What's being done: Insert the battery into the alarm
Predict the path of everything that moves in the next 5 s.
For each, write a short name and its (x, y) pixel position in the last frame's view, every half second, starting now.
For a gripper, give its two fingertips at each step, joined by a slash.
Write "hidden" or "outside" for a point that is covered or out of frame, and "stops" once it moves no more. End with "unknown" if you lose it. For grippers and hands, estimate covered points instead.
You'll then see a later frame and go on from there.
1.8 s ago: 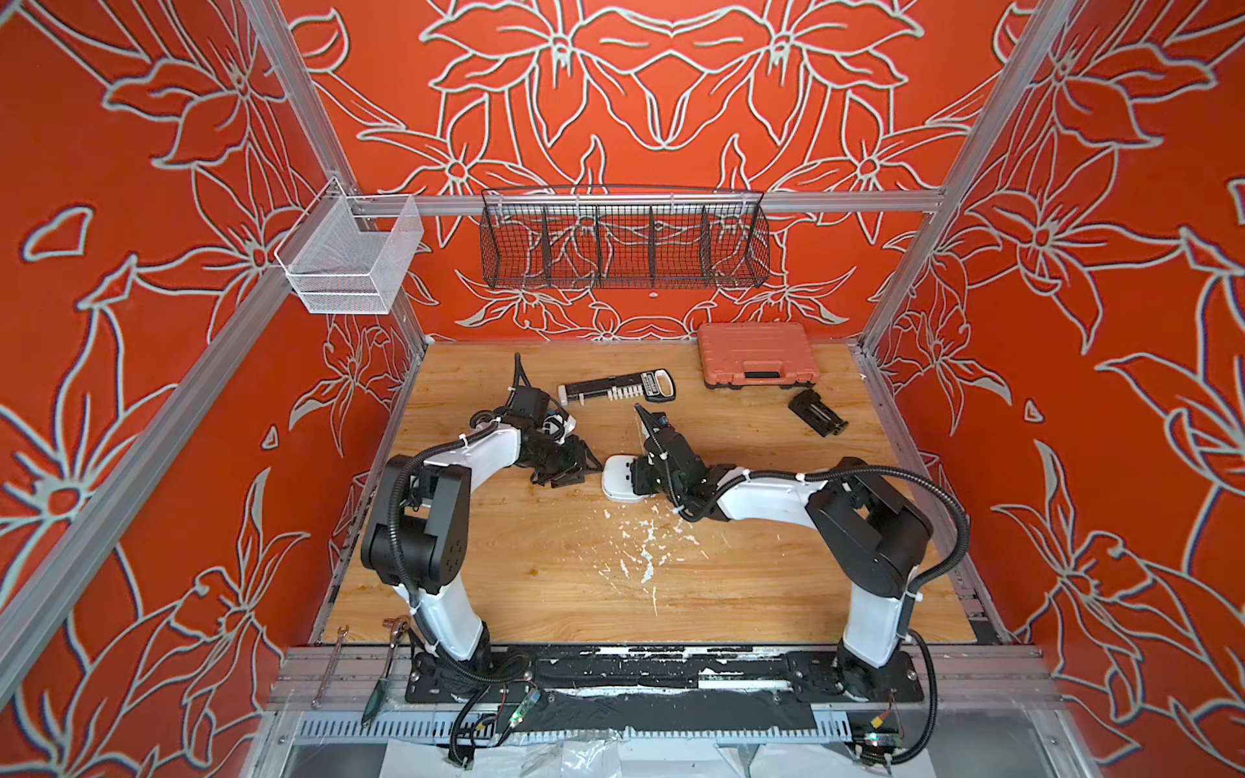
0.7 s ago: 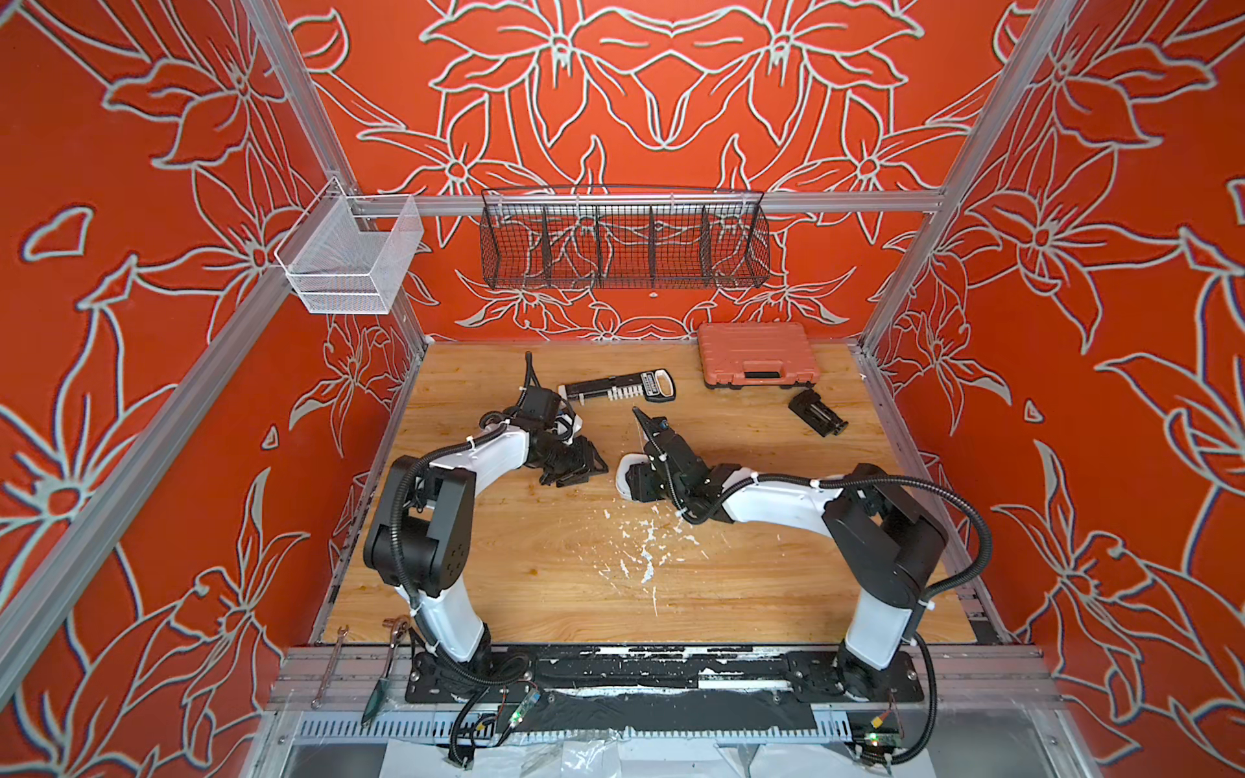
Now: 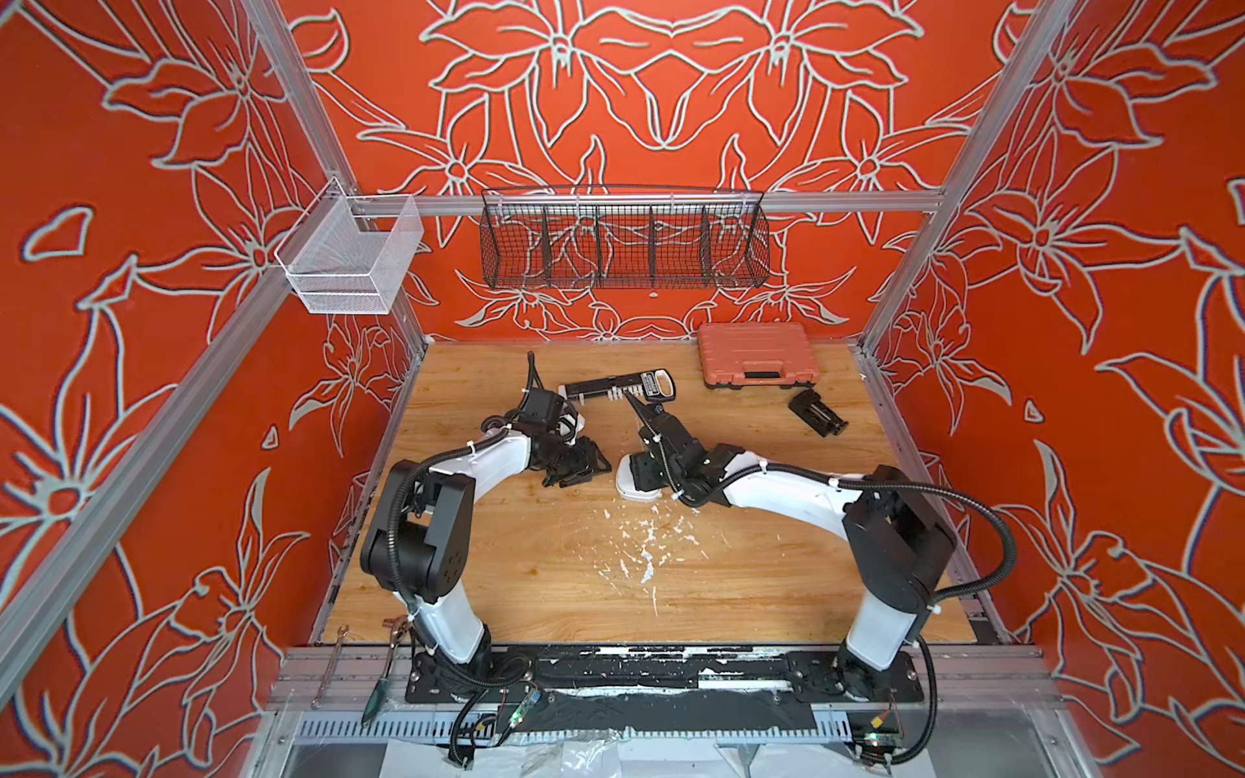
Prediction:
left gripper: (595, 478)/(611, 467) (621, 495)/(632, 482) (637, 500)/(644, 489) (640, 494)/(647, 483) (639, 490)/(648, 479) (637, 487)/(646, 476) (630, 484)/(640, 474) stops
right gripper: (632, 461)/(640, 488) (637, 436)/(648, 456) (635, 441)/(648, 456) (631, 447)/(646, 459) (639, 454)/(651, 466) (649, 459)/(659, 471) (656, 450)/(667, 464) (657, 459)/(669, 474) stops

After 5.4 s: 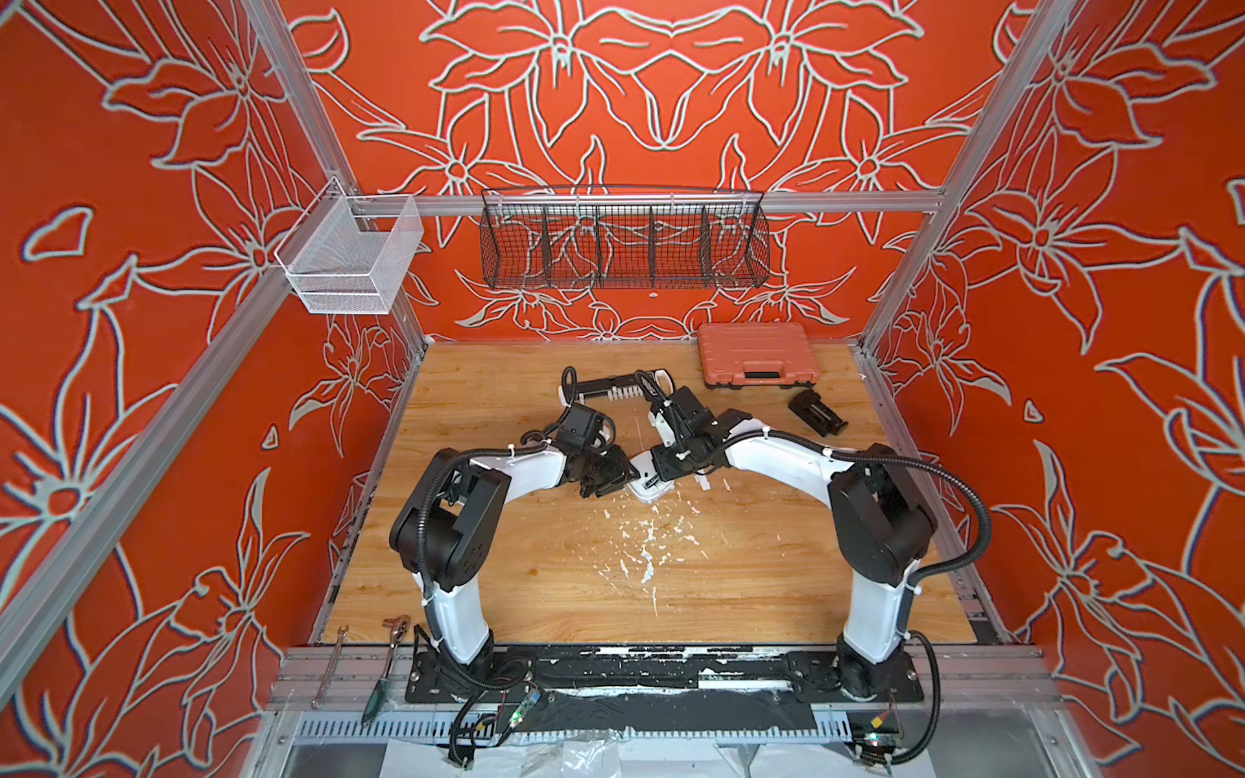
right gripper: (652, 461)/(663, 478) (651, 465)/(659, 483) (648, 468)/(656, 486) (646, 474)/(654, 494) stops

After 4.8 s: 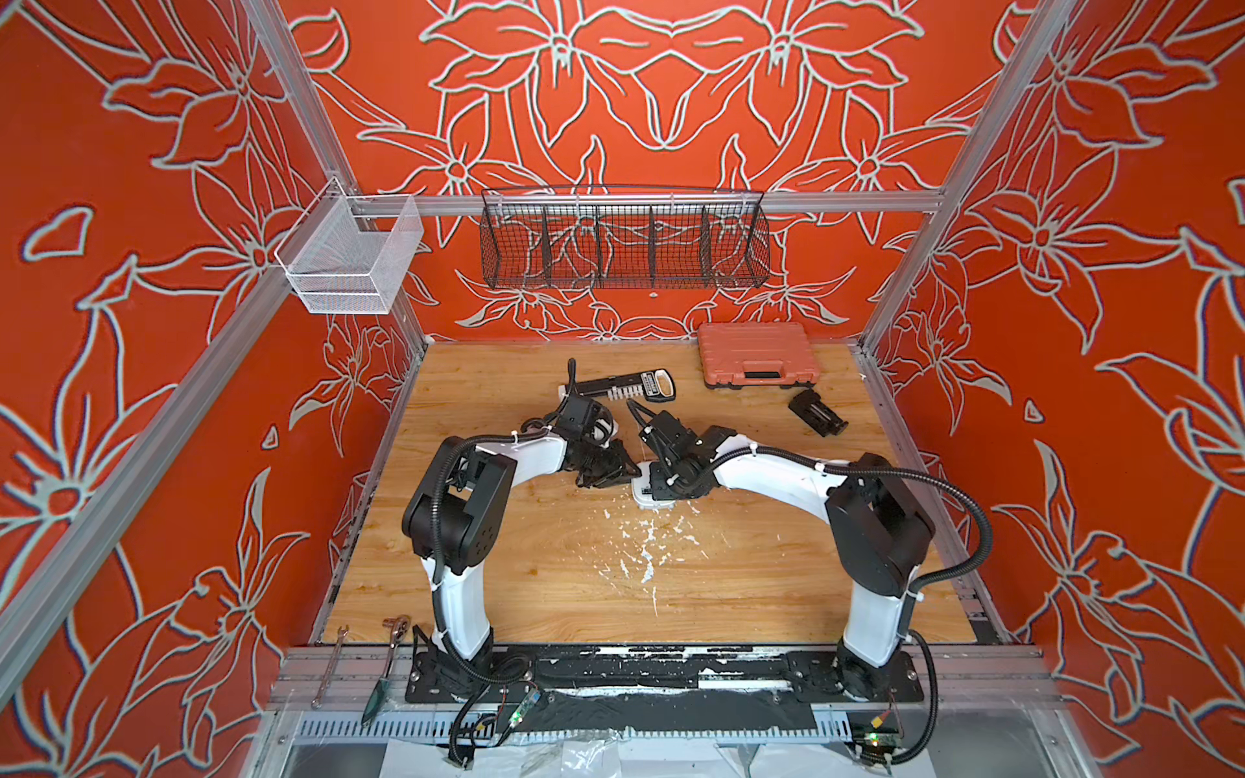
left gripper: (628, 480)/(640, 473) (630, 480)/(641, 473) (630, 480)/(642, 473) (640, 453)/(659, 443) (648, 457)/(661, 449) (636, 468)/(653, 459) (627, 477)/(642, 467) stops
right gripper: (650, 478)/(656, 500) (646, 476)/(653, 496) (648, 473)/(657, 492) (652, 494)/(663, 521) (652, 490)/(663, 517) (661, 490)/(674, 514) (670, 479)/(678, 498) (673, 473)/(683, 490) (683, 473)/(696, 482) stops

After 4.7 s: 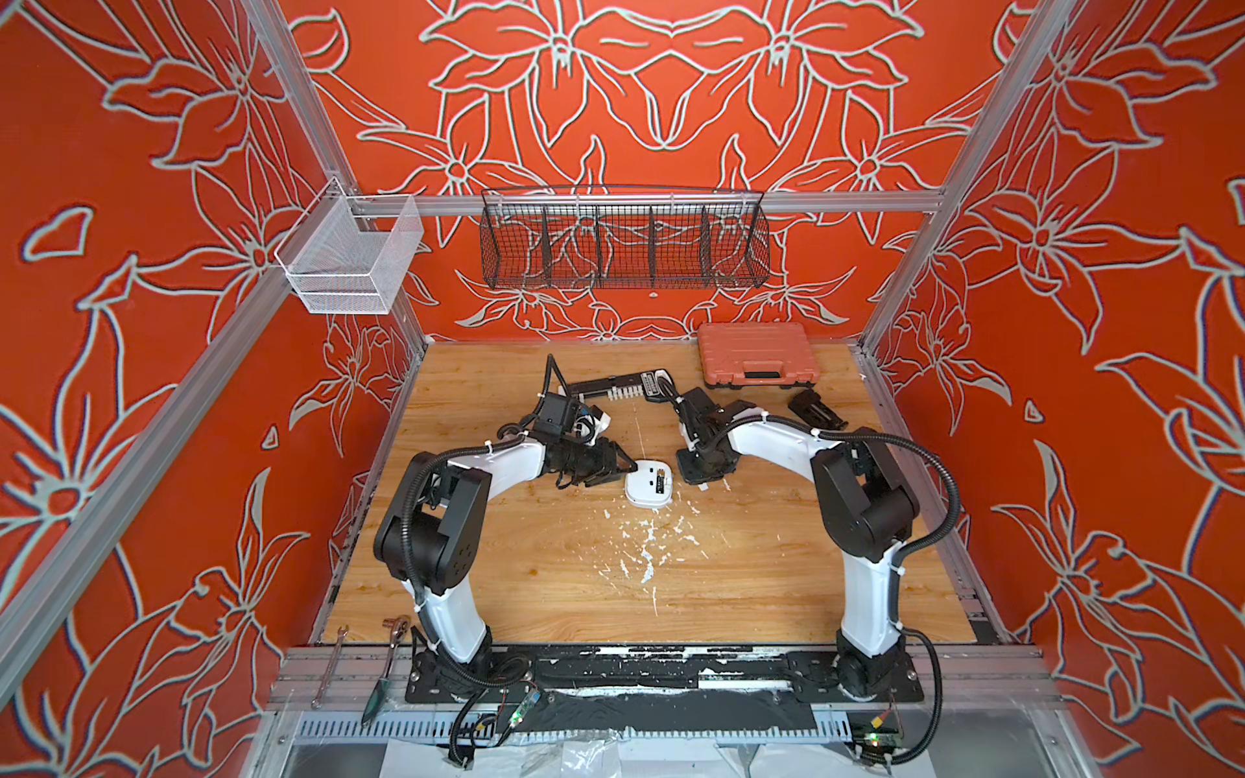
small white battery cover: (700, 477) (692, 465) (684, 454) (675, 443) (664, 432) (659, 428) (659, 428) (659, 428) (663, 428) (668, 429) (673, 430)
left gripper: (624, 477)/(638, 467) (630, 480)/(643, 467) (636, 483)/(648, 468) (642, 485)/(654, 466) (652, 476)/(663, 454) (656, 473)/(667, 449) (654, 470)/(666, 446) (654, 469)/(664, 444) (655, 472)/(665, 449) (656, 477)/(668, 456) (657, 482)/(671, 463)
right gripper: (685, 477)/(698, 482) (681, 463)/(691, 470) (676, 450)/(683, 457) (671, 437)/(675, 445) (661, 426)/(667, 434) (657, 424)/(663, 431) (657, 424)/(663, 432) (657, 424)/(663, 432) (663, 422)/(669, 430) (670, 420)/(676, 428) (677, 418)/(683, 426)

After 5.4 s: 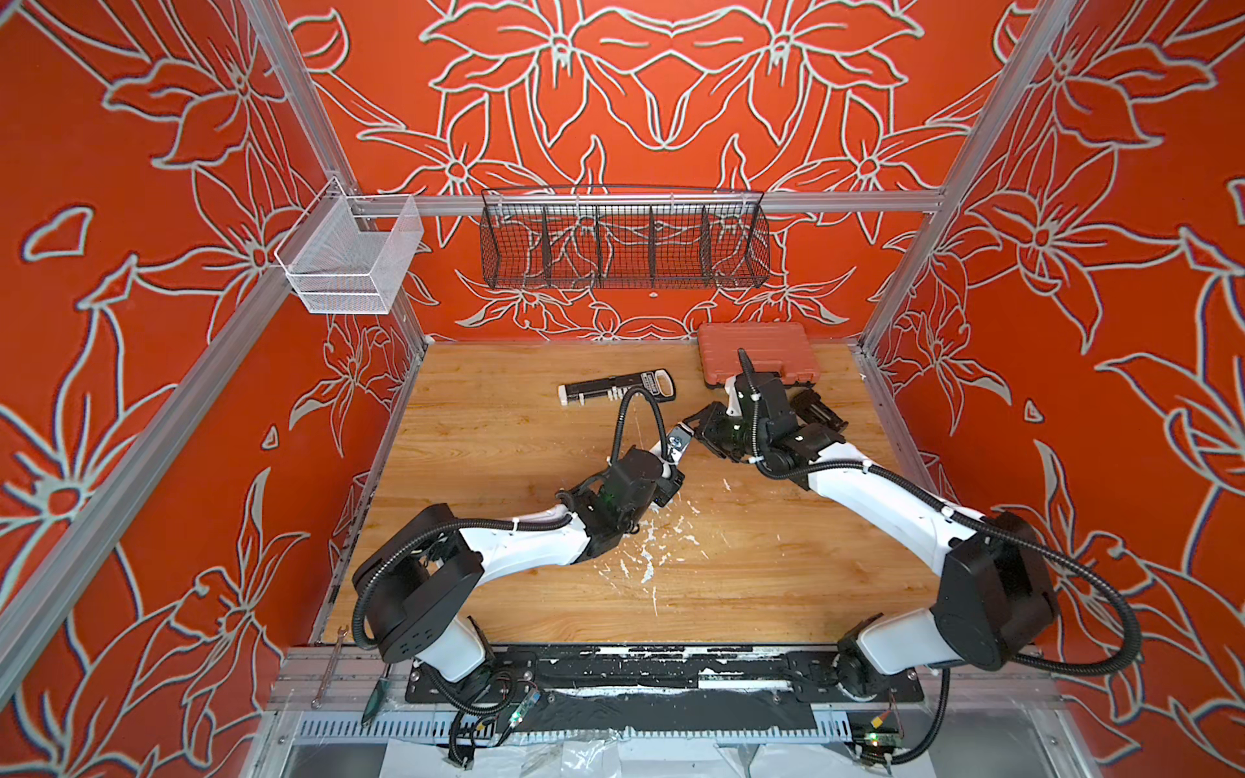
small white battery cover: (679, 434) (683, 438) (683, 440) (679, 445) (665, 456) (660, 463) (660, 469) (661, 473) stops
left gripper: (661, 492)/(683, 478) (667, 498)/(689, 484) (669, 500)/(691, 486) (667, 505)/(687, 493) (618, 482)/(633, 454) (608, 487)/(619, 466) (618, 498)/(628, 484) stops
right gripper: (681, 422)/(687, 430) (681, 426)/(687, 434) (681, 428)/(687, 436) (677, 433)/(683, 441) (662, 442)/(668, 450) (656, 450)/(663, 458) (656, 457)/(664, 465) (657, 462)/(664, 470) stops

